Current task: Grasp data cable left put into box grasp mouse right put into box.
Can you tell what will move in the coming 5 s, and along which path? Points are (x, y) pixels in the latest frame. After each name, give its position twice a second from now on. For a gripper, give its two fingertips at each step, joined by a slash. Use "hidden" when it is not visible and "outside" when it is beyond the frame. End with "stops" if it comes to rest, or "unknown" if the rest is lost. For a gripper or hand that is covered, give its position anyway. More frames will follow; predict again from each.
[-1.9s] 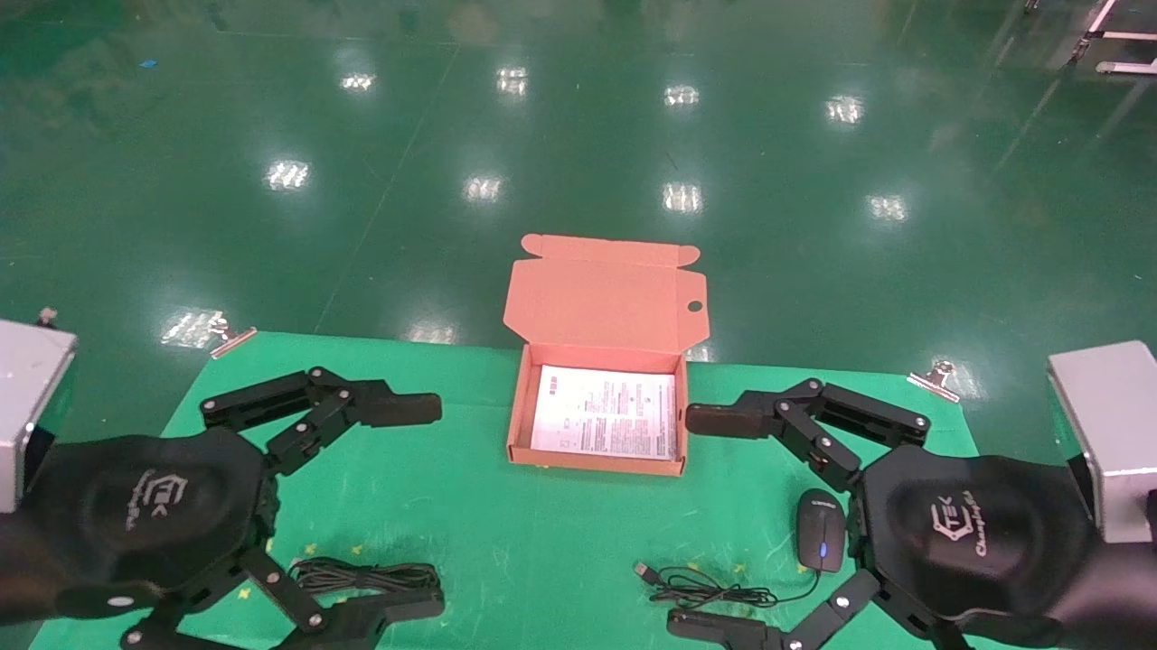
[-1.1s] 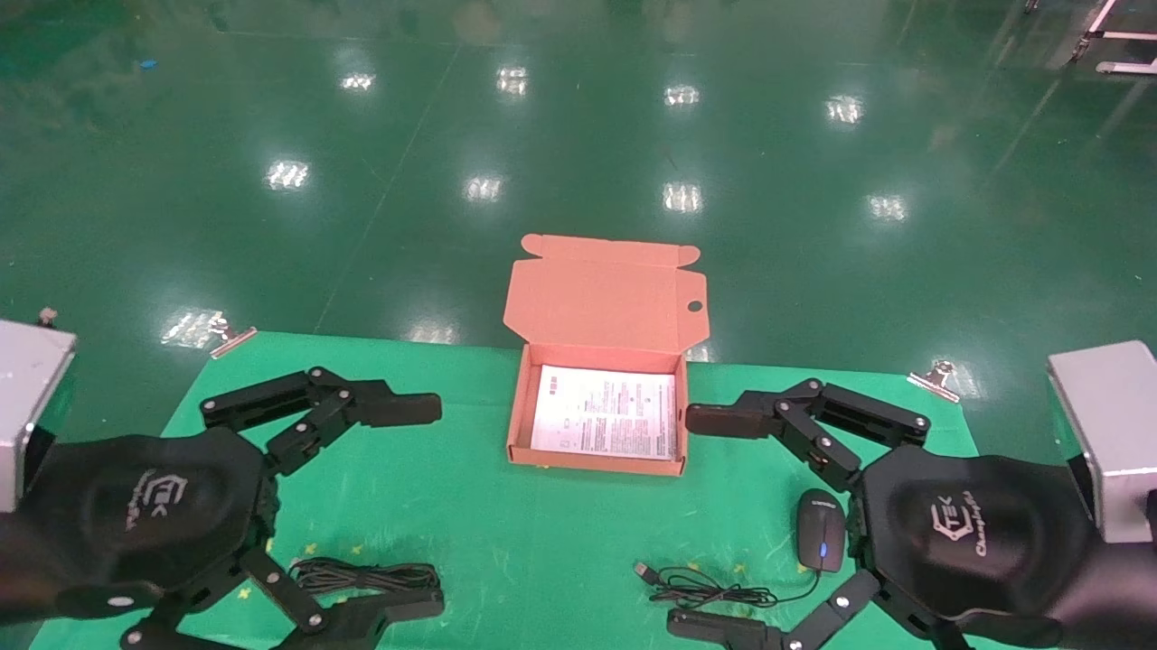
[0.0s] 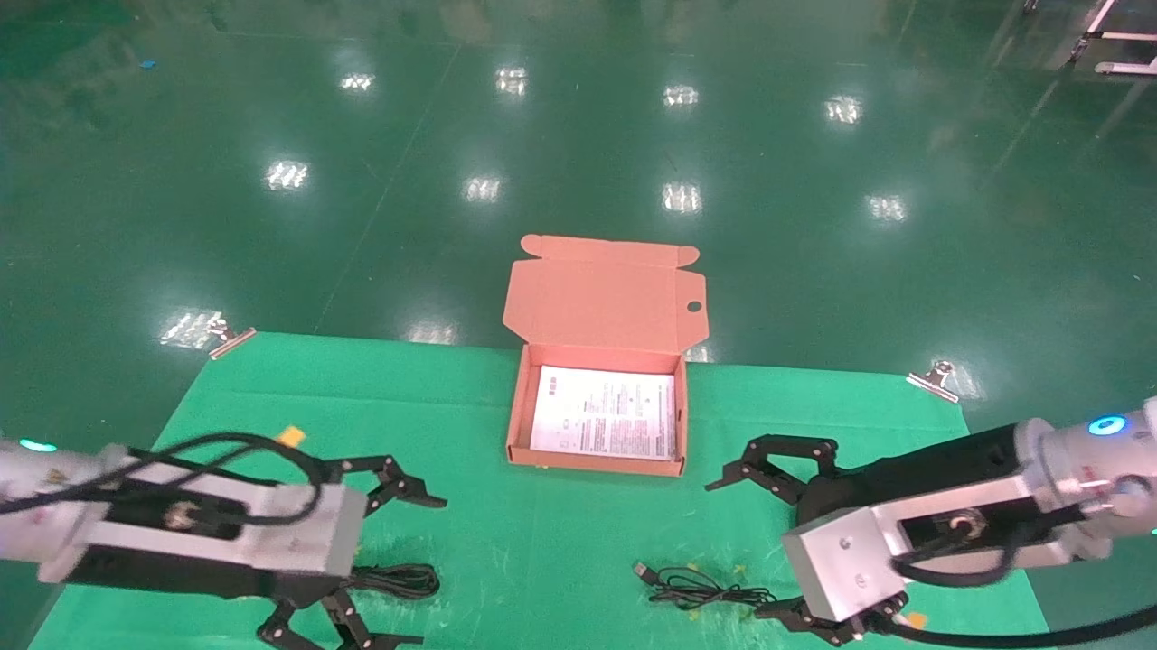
black coiled data cable: (365, 578) (365, 578) (365, 578) (365, 578) (365, 578) (365, 578) (366, 576) (368, 574) (370, 571) (361, 567) (347, 523)
black wired mouse: (819, 531) (819, 531) (819, 531) (819, 531) (819, 531) (819, 531) (819, 531) (819, 531) (819, 531) (819, 529) (822, 481)
robot's left gripper: (419, 635)/(442, 527) (389, 621)/(416, 532) (366, 615)/(392, 535) (360, 609)/(376, 533) (361, 615)/(373, 541) (356, 616)/(368, 545) (362, 608)/(371, 554) (369, 593)/(372, 571) (371, 584)/(371, 579) (360, 579)/(361, 575) (346, 523)/(347, 519)
robot's right gripper: (757, 613)/(718, 514) (796, 613)/(749, 532) (795, 632)/(751, 555) outside/(742, 578) (756, 644)/(729, 569) (751, 635)/(727, 563) (747, 627)/(728, 571) (739, 611)/(731, 587) (736, 602)/(733, 596) (743, 578)/(741, 573) (774, 471)/(774, 466)

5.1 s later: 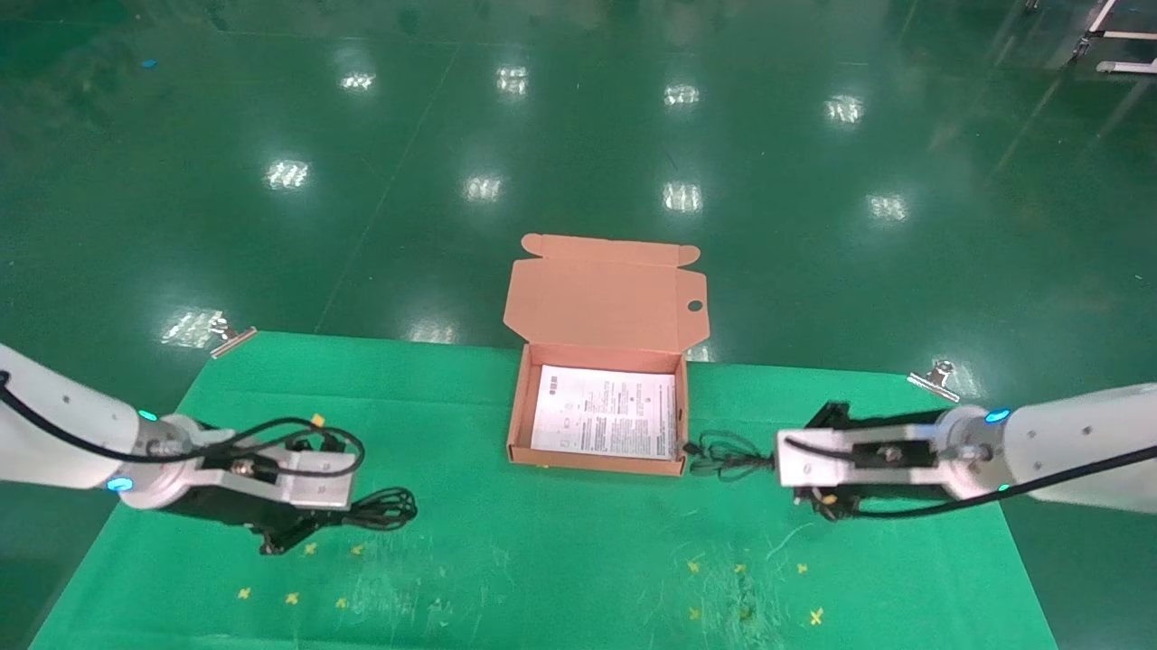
black coiled data cable: (345, 516) (369, 424) (409, 355) (443, 302) (454, 276) (443, 291) (419, 296) (395, 301) (398, 311) (420, 323) (478, 344)
black wired mouse: (823, 473) (768, 405) (705, 345) (636, 303) (595, 298) (613, 311) (594, 356) (575, 401) (571, 423) (577, 430) (579, 433)
robot's left gripper: (346, 510)/(347, 507) (367, 414)/(368, 411) (400, 370)/(401, 367) (428, 334)/(429, 330) (451, 287)/(452, 284) (446, 291)/(447, 287) (431, 298)/(431, 295) (396, 305)/(397, 302) (394, 311)/(395, 307) (422, 321)/(423, 318) (466, 336)/(467, 333)
robot's right gripper: (778, 454)/(778, 449) (771, 336)/(772, 331) (734, 266)/(734, 261) (677, 228)/(678, 223) (603, 204)/(604, 198) (585, 224)/(586, 218) (573, 271)/(574, 266) (563, 314)/(564, 309) (594, 368)/(595, 364) (593, 377)/(596, 370) (646, 349)/(653, 329)

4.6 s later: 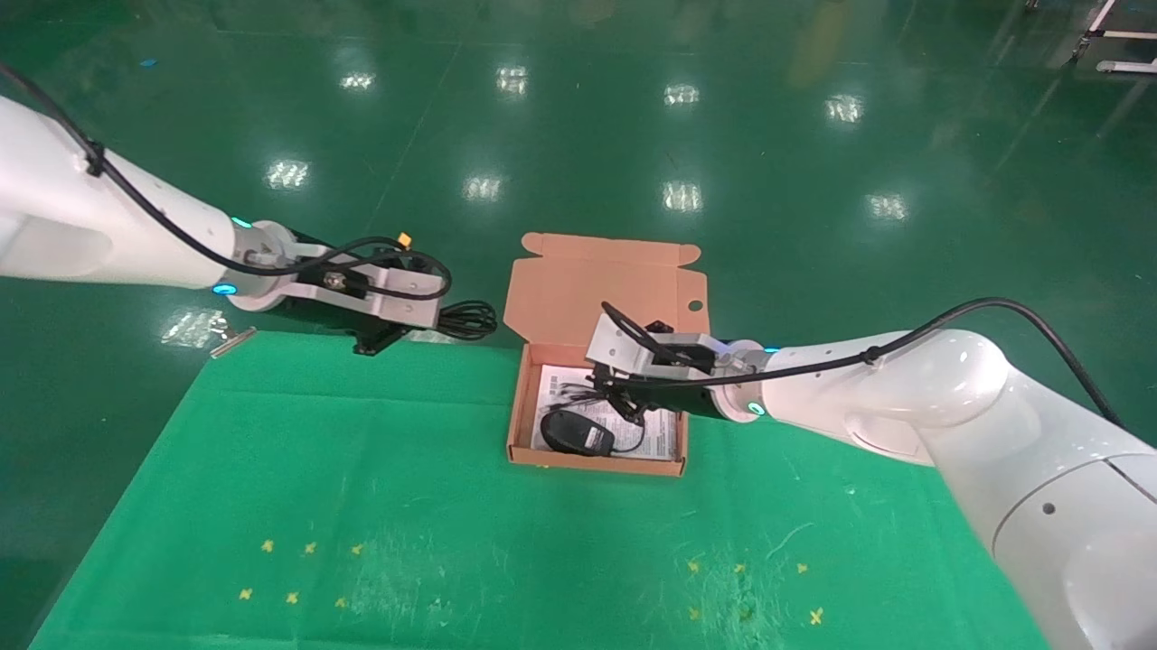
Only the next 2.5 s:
black coiled data cable: (425, 325) (492, 348) (559, 372) (592, 377) (597, 380) (594, 396)
robot's left gripper: (429, 324)/(430, 321) (478, 340)/(478, 337) (537, 369)/(538, 366) (582, 375)/(583, 372) (590, 373)/(591, 368) (552, 343)/(556, 320)
robot's right gripper: (596, 375)/(599, 366) (665, 342)/(673, 318) (741, 333)/(759, 286) (774, 338)/(798, 277) (775, 332)/(800, 269) (776, 298)/(800, 231)

